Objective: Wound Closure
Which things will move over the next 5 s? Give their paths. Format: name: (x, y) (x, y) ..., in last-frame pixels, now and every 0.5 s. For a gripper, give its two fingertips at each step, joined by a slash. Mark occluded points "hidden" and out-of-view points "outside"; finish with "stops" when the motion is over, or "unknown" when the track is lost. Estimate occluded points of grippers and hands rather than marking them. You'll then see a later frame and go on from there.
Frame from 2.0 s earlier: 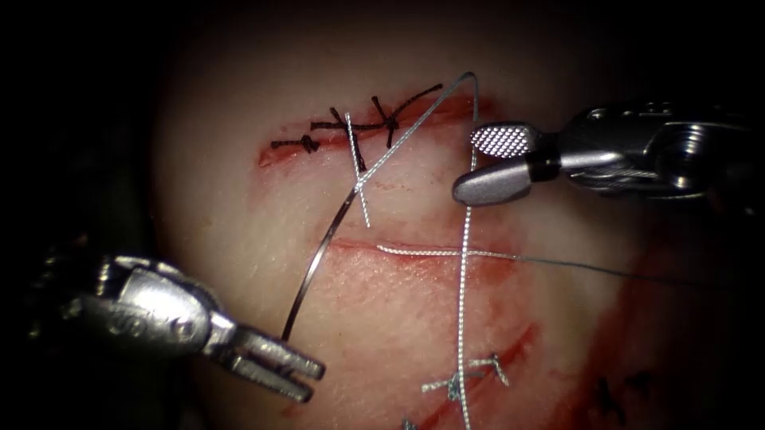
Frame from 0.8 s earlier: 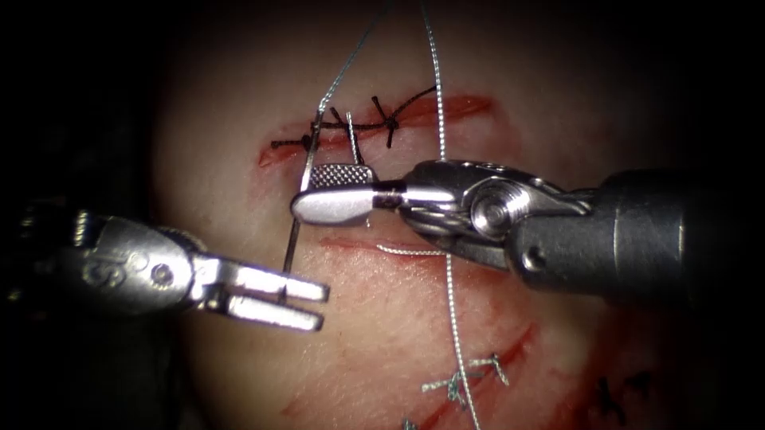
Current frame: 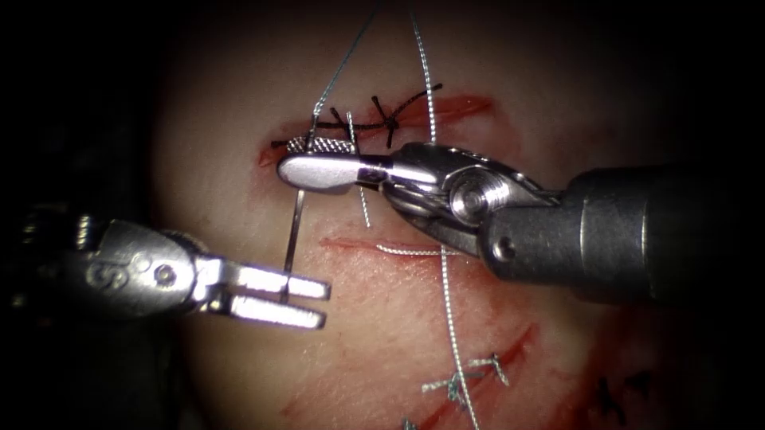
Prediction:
curved suture needle: (299, 205) (324, 193) (398, 161) (446, 147) (412, 178) (405, 193) (387, 193) (372, 188) (379, 180) (379, 208) (375, 211)
pale green suture thread: (440, 219) (454, 220) (500, 233) (545, 245) (553, 245) (555, 248) (549, 245) (540, 241) (539, 241) (534, 248) (534, 249)
left gripper: (330, 290)/(324, 320) (303, 194)/(278, 318) (288, 195)/(270, 284) (310, 248)/(307, 262) (363, 268)/(361, 279) (363, 238)/(361, 245) (361, 244)/(356, 251) (353, 250)/(347, 258) (348, 258)/(342, 266) (365, 264)/(359, 269) (365, 265)/(359, 270)
right gripper: (279, 171)/(288, 147) (308, 145)/(313, 131) (393, 98)/(399, 85) (450, 78)/(459, 61) (413, 118)/(425, 96) (404, 141)/(417, 121) (385, 144)/(394, 122) (366, 135)/(373, 113) (373, 139)/(380, 118) (367, 170)/(372, 149) (361, 171)/(366, 151)

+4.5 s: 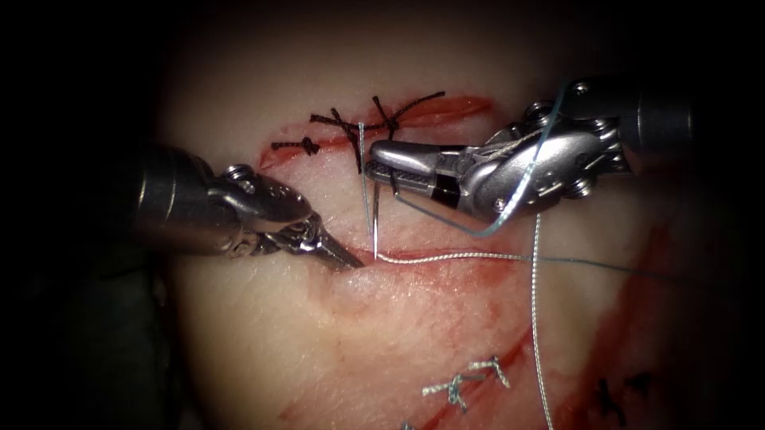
curved suture needle: (379, 208) (375, 211) (371, 213) (367, 216) (370, 224) (372, 231) (372, 232) (373, 227) (374, 230) (373, 237) (371, 241)
pale green suture thread: (534, 248) (534, 249) (534, 250) (533, 251) (534, 253) (534, 254) (535, 253) (539, 251) (540, 246) (541, 240) (542, 233)
left gripper: (365, 264)/(359, 269) (365, 265)/(359, 270) (365, 266)/(359, 270) (365, 266)/(359, 271) (366, 268)/(360, 273) (366, 270)/(360, 275) (367, 274)/(361, 278) (366, 274)/(360, 278) (366, 282)/(361, 287) (364, 290)/(360, 296) (364, 289)/(359, 295)
right gripper: (367, 170)/(372, 149) (361, 171)/(366, 151) (355, 173)/(361, 152) (349, 174)/(355, 154) (351, 186)/(356, 167) (351, 196)/(355, 177) (351, 199)/(355, 180) (357, 184)/(361, 165) (364, 187)/(371, 165) (364, 190)/(371, 169) (360, 186)/(368, 164)

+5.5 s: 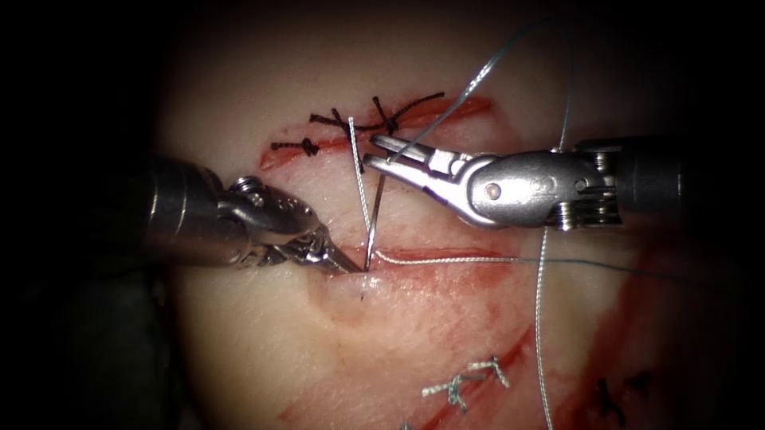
curved suture needle: (375, 222) (375, 220) (375, 218) (372, 220) (372, 213) (375, 238) (374, 245) (375, 242) (365, 232) (350, 211) (339, 172)
pale green suture thread: (545, 225) (545, 223) (545, 222) (544, 222) (544, 217) (550, 227) (541, 235) (538, 240) (538, 246) (532, 255) (516, 266)
left gripper: (365, 269)/(359, 275) (364, 267)/(358, 273) (363, 267)/(357, 273) (363, 269)/(357, 274) (361, 265)/(355, 271) (366, 276)/(361, 283) (343, 209)/(320, 255) (352, 240)/(313, 307) (367, 268)/(341, 312) (363, 222)/(360, 240) (349, 130)/(352, 151)
right gripper: (365, 159)/(372, 139) (365, 156)/(372, 135) (364, 154)/(370, 133) (361, 156)/(368, 135) (365, 146)/(371, 127) (368, 183)/(374, 171) (364, 205)/(368, 199) (364, 210)/(367, 206) (362, 225)/(370, 201) (349, 243)/(360, 206) (326, 245)/(330, 222)

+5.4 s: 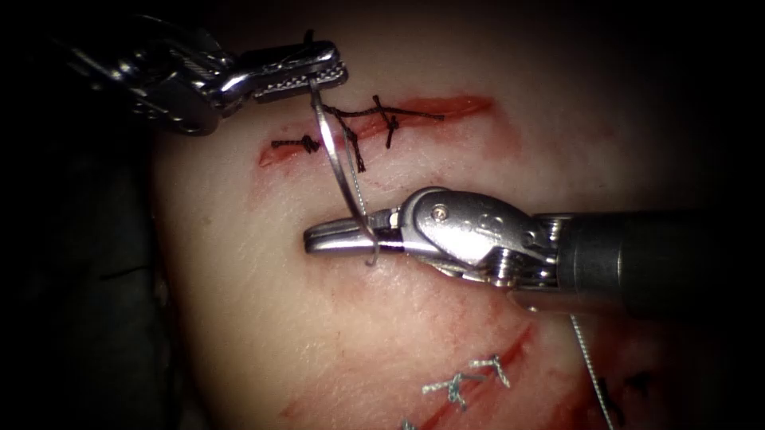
curved suture needle: (329, 139) hidden (161, 216) (160, 298) (112, 404) (128, 404) (132, 406) (136, 406) (139, 406) (141, 404) (144, 399)
pale green suture thread: (502, 275) (414, 305) (399, 319) (410, 324) (414, 334) (422, 338) (422, 339) (423, 339) (429, 337) (452, 303) (470, 261)
left gripper: (336, 51)/(345, 74) outside (185, 213)/(179, 223) (182, 308)/(172, 319) outside outside (102, 428)/(92, 428) (106, 428)/(95, 428) (112, 428)/(100, 428) (118, 427)/(106, 428) (126, 422)/(115, 428)
right gripper: (306, 247)/(305, 235) (387, 416)/(381, 414) (393, 393)/(391, 328) (403, 317)/(432, 291) (419, 330)/(427, 334) (381, 259)/(396, 262) (376, 285)/(386, 289) (375, 287)/(383, 290) (375, 282)/(382, 287) (450, 305)/(455, 311) (535, 330)/(540, 336)

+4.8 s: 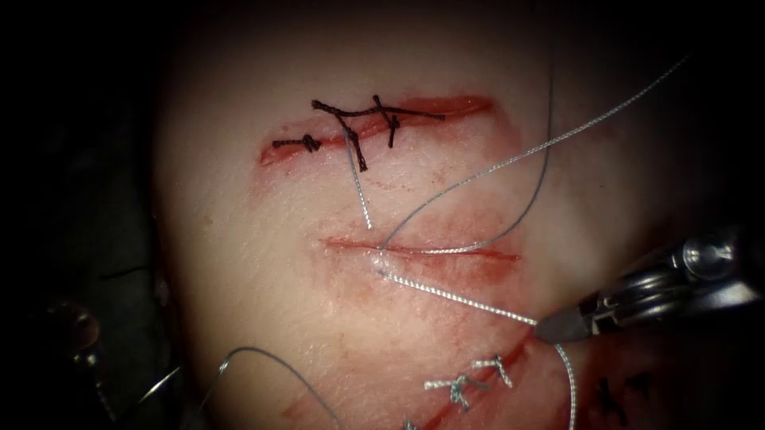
curved suture needle: (142, 401) (147, 396) (151, 393) (154, 394) (158, 396) (163, 395) stops
pale green suture thread: (472, 265) (468, 256) (466, 251) (466, 251) (466, 251) (466, 251) (465, 252) (458, 257) (445, 257) (445, 255) (436, 247)
left gripper: (121, 423)/(110, 428) (132, 421)/(121, 428) (140, 419)/(129, 428) (142, 420)/(131, 428) stops
right gripper: (535, 330)/(540, 336) outside outside (468, 297)/(497, 301) (400, 277)/(438, 280) (374, 263)/(407, 269) (392, 285)/(399, 291) (460, 284)/(467, 290) outside outside (629, 220)/(652, 195)

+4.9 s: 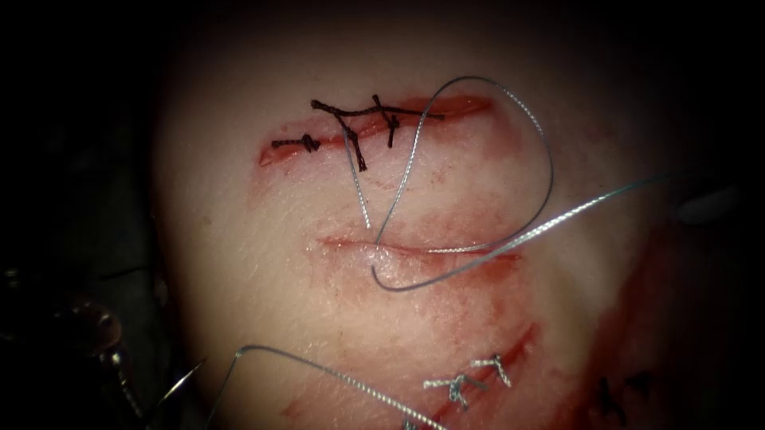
pale green suture thread: (445, 247) (400, 245) (417, 249) (434, 254) (446, 259) (448, 263) (446, 270) (434, 281) (420, 280) (425, 276) (429, 274)
right gripper: (678, 215)/(699, 197) (436, 238)/(465, 188) (411, 163)/(436, 145) (386, 89)/(408, 103) (383, 123)/(408, 150) (404, 275)/(439, 291) (371, 266)/(406, 284) (346, 280)/(373, 295) (387, 289)/(395, 296) (514, 294)/(521, 301) outside

